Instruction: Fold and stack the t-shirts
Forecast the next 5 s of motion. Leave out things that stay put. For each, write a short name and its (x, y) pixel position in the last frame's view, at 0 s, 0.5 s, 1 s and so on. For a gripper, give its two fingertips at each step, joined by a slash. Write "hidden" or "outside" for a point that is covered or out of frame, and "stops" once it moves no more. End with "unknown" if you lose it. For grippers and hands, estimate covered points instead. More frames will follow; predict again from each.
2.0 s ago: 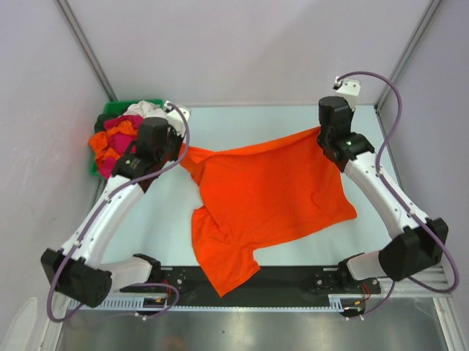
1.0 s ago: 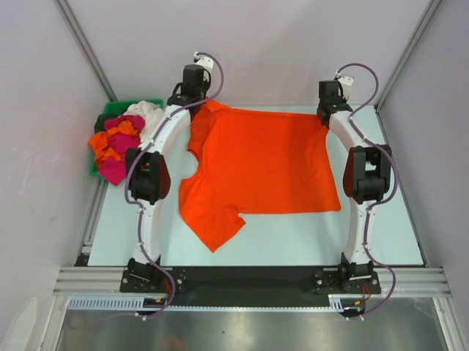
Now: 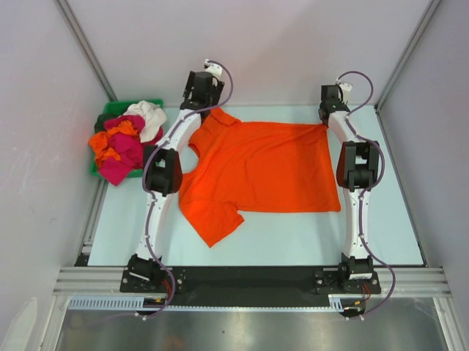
robot's left gripper: (191, 90)/(210, 96) (175, 95)/(199, 102) (185, 149)/(190, 151) (194, 180)/(196, 181) (185, 182)/(206, 190) (188, 188)/(192, 190) (183, 193)/(187, 195) (186, 199)/(188, 200) (187, 200)/(187, 200) (186, 200)/(186, 200) (180, 206)/(180, 206)
robot's right gripper: (332, 118)/(337, 120) (317, 115)/(336, 121) (305, 158)/(306, 158) (302, 179)/(305, 180) (286, 193)/(305, 196) (293, 191)/(308, 194) (304, 185)/(319, 188) (305, 184)/(318, 187) (303, 196)/(309, 198) (303, 198)/(303, 198) (296, 206)/(296, 206)

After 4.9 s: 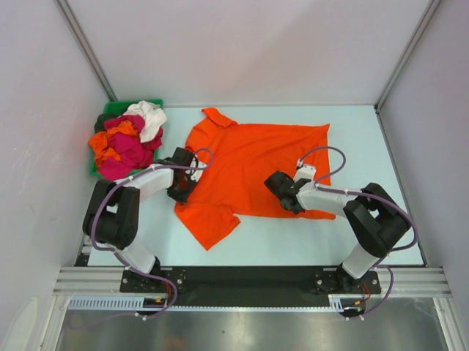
orange t-shirt: (250, 173) (243, 181) (241, 189) stops
robot's left gripper: (182, 203)/(182, 203) (173, 208)/(173, 208) (170, 218)/(171, 219) (167, 149)/(181, 156) (177, 116)/(190, 119) (190, 122)/(201, 125) (192, 117)/(202, 118) (190, 125)/(200, 126) (192, 124)/(197, 124) (194, 124)/(194, 124) (187, 123)/(204, 126)
robot's right gripper: (297, 204)/(297, 204) (295, 214)/(295, 214) (288, 224)/(288, 224) (282, 171)/(298, 177) (297, 121)/(310, 125) (294, 118)/(305, 120) (286, 130)/(297, 132) (289, 130)/(301, 131) (289, 134)/(300, 136) (289, 135)/(300, 137) (290, 139)/(301, 141)

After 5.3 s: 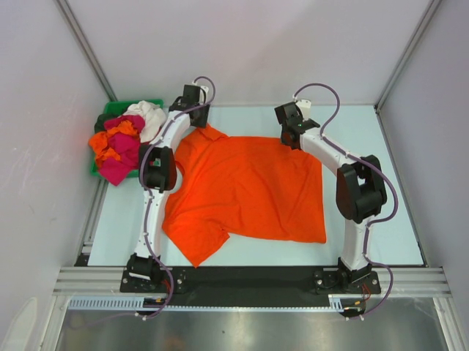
robot's left gripper: (194, 124)/(203, 125) (195, 123)/(201, 125) (189, 121)/(199, 122) (194, 120)/(203, 122) (192, 124)/(200, 125) (195, 127)/(197, 128) (188, 130)/(203, 133) (185, 129)/(199, 132) (191, 172)/(198, 174) (194, 189)/(199, 191) (197, 199)/(201, 200)
robot's right gripper: (290, 140)/(301, 142) (290, 140)/(301, 142) (290, 142)/(300, 144) (290, 143)/(301, 145) (290, 145)/(301, 146) (290, 145)/(301, 147) (288, 147)/(298, 149) (281, 165)/(291, 166) (277, 186)/(287, 187) (278, 188)/(288, 191) (280, 191)/(289, 194)

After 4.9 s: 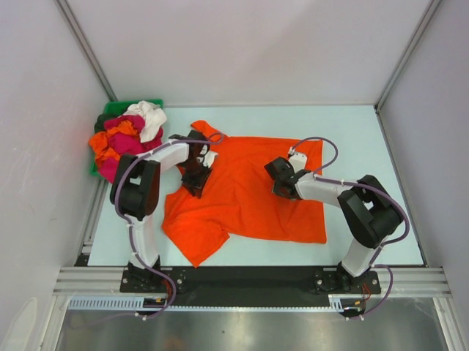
robot's left gripper: (196, 197)/(200, 198) (199, 209)/(202, 210) (201, 207)/(206, 209) (183, 131)/(196, 132) (185, 131)/(201, 132) (189, 134)/(199, 134) (192, 134)/(194, 134) (194, 133)/(194, 133) (200, 134)/(200, 134) stops
robot's right gripper: (279, 190)/(289, 193) (282, 196)/(291, 199) (285, 197)/(296, 200) (276, 139)/(288, 142) (279, 147)/(291, 148) (282, 155)/(293, 156) (283, 160)/(294, 161) (301, 151)/(312, 154) (314, 146)/(323, 150) (317, 141)/(325, 145) (320, 144)/(320, 144)

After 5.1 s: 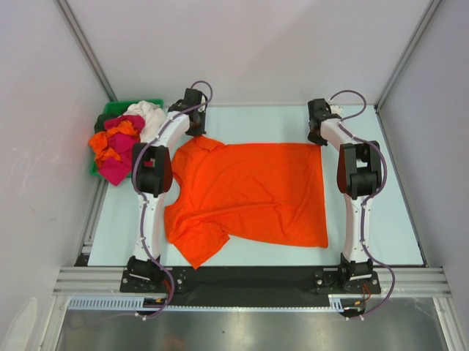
orange t-shirt: (241, 197) (243, 190) (247, 181) (248, 180) (250, 179) (251, 181) (251, 189) (251, 192) stops
robot's left gripper: (200, 136)/(200, 136) (198, 118)/(198, 118) (196, 105)/(196, 105) (197, 107)/(197, 107) (199, 107)/(199, 107) (196, 114)/(196, 114) (194, 135)/(194, 135) (192, 148)/(192, 148) (191, 152)/(191, 152) (191, 161)/(191, 161) (192, 172)/(192, 172)
robot's right gripper: (320, 144)/(320, 144) (321, 130)/(321, 130) (326, 120)/(326, 120) (334, 120)/(334, 120) (331, 123)/(331, 123) (330, 126)/(330, 126) (328, 149)/(328, 149) (329, 158)/(329, 158) (331, 165)/(331, 165) (332, 170)/(332, 170) (330, 174)/(330, 174)

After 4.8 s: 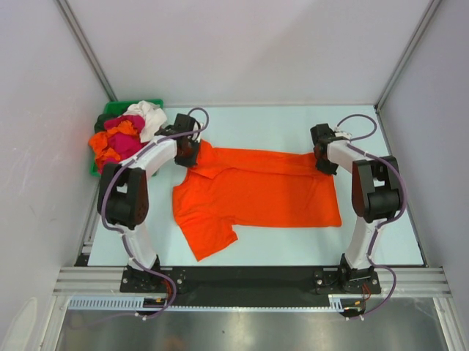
robot's left gripper: (192, 167)/(192, 167) (192, 171)/(193, 171) (185, 154)/(203, 157) (198, 150)/(209, 151) (192, 161)/(203, 163) (186, 162)/(198, 163) (179, 152)/(195, 155) (173, 177)/(191, 181) (165, 159)/(191, 164) (149, 172)/(174, 174) (154, 171)/(178, 173)
robot's right gripper: (330, 174)/(330, 174) (330, 174)/(331, 174) (312, 154)/(326, 159) (313, 157)/(313, 157) (320, 161)/(320, 161) (320, 161)/(320, 161) (295, 140)/(303, 142) (272, 179)/(281, 179) (241, 167)/(253, 168) (311, 148)/(326, 153) (330, 149)/(348, 154)

